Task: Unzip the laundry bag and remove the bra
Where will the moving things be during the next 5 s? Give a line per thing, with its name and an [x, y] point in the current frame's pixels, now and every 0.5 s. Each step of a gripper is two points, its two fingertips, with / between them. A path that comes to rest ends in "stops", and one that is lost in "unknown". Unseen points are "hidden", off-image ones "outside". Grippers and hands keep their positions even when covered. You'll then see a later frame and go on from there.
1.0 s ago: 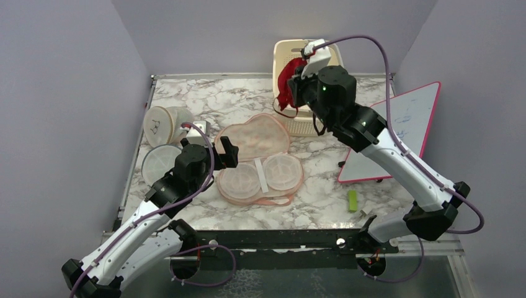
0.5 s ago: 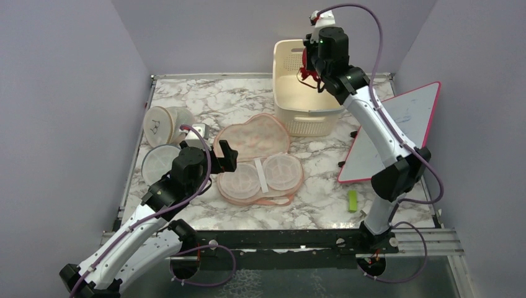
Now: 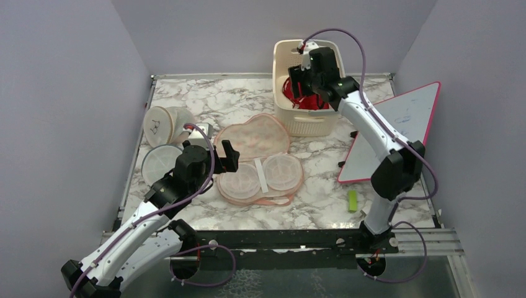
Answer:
peach patterned mesh laundry bag: [258, 161] [258, 161] [258, 161] [258, 161] [258, 161] [259, 162] [257, 164] [256, 165] [256, 167] [258, 173] [258, 178]
robot's left gripper: [212, 152]/[238, 152] [220, 150]/[245, 151] [224, 150]/[249, 151] [221, 151]/[246, 151] [218, 152]/[244, 153] [234, 141]/[257, 153] [238, 128]/[252, 150] [254, 104]/[260, 124] [257, 125]/[258, 129] [276, 146]/[277, 148] [261, 154]/[262, 155]
robot's right gripper: [292, 89]/[308, 84] [285, 144]/[296, 135] [286, 155]/[298, 148] [282, 145]/[291, 141] [279, 137]/[284, 136] [277, 139]/[278, 138] [275, 147]/[276, 147] [275, 148]/[276, 147] [275, 147]/[276, 146] [284, 138]/[300, 124] [312, 128]/[335, 124]

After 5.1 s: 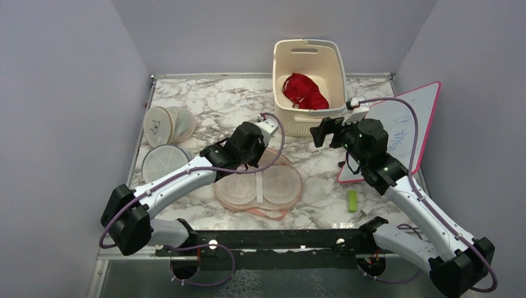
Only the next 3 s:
robot's left gripper: [260, 153]/[261, 153] [271, 174]/[272, 174] [273, 194]/[275, 196] [272, 189]/[292, 207] [245, 118]/[272, 129] [181, 98]/[216, 106] [178, 99]/[214, 107]
robot's right gripper: [311, 128]/[335, 123] [309, 131]/[333, 125] [309, 132]/[332, 126] [312, 136]/[336, 129] [335, 131]/[361, 119] [363, 123]/[393, 109] [363, 123]/[393, 108]

